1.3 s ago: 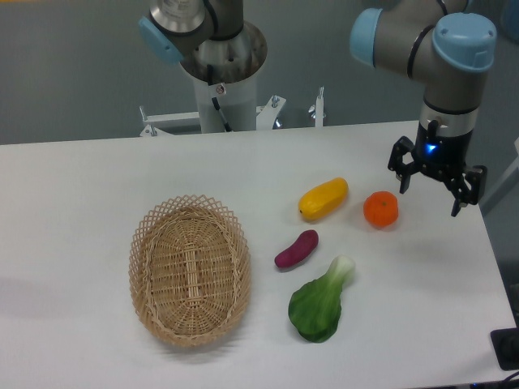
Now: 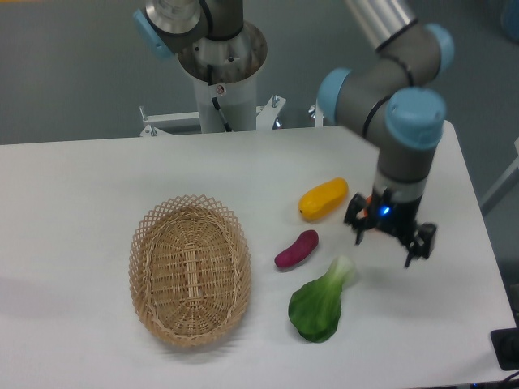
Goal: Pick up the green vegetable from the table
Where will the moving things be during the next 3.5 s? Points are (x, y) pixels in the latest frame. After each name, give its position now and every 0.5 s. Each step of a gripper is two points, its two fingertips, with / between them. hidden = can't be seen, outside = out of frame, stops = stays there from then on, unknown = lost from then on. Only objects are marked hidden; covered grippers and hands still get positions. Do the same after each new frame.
gripper: (407, 260)/(362, 241) (367, 282)/(328, 260) (356, 277)/(319, 254) (357, 280)/(321, 259) (348, 276)/(333, 267) (362, 280)/(347, 272) (357, 274)/(339, 266) (358, 265)/(339, 258)

